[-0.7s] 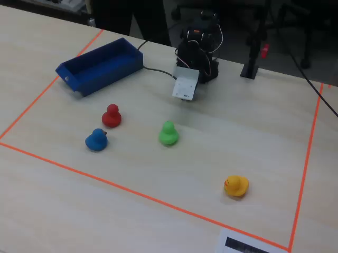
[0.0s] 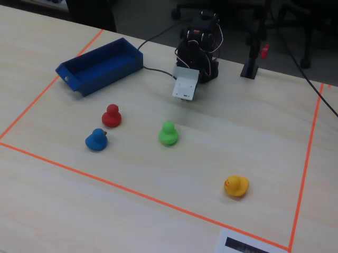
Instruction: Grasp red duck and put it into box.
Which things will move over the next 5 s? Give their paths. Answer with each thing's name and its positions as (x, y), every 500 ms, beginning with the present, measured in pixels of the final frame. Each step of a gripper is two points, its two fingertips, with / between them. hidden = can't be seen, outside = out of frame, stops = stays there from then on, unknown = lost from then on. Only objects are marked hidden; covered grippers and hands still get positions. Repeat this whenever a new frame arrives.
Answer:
red rubber duck: (111, 116) (111, 116) (111, 116) (111, 116) (111, 116) (111, 116) (111, 116) (111, 116) (111, 116) (107, 115) (92, 92)
gripper: (184, 101)/(184, 101) (184, 101)/(184, 101) (184, 101)/(184, 101) (184, 101)/(184, 101) (185, 101)/(185, 101) (165, 98)/(170, 99) (104, 92)/(116, 102) (102, 102)/(114, 112) (103, 111)/(115, 120) (103, 113)/(107, 116) (96, 103)/(98, 105)

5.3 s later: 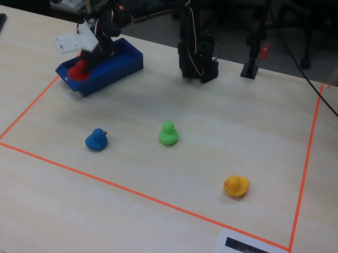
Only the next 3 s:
red rubber duck: (79, 71) (77, 48) (82, 62) (87, 71) stops
gripper: (78, 69)/(80, 71) (77, 46)/(77, 49) (81, 59)/(82, 61) (82, 61)/(85, 70) (104, 63)/(104, 63) (177, 88)/(177, 88) (182, 100)/(182, 100)

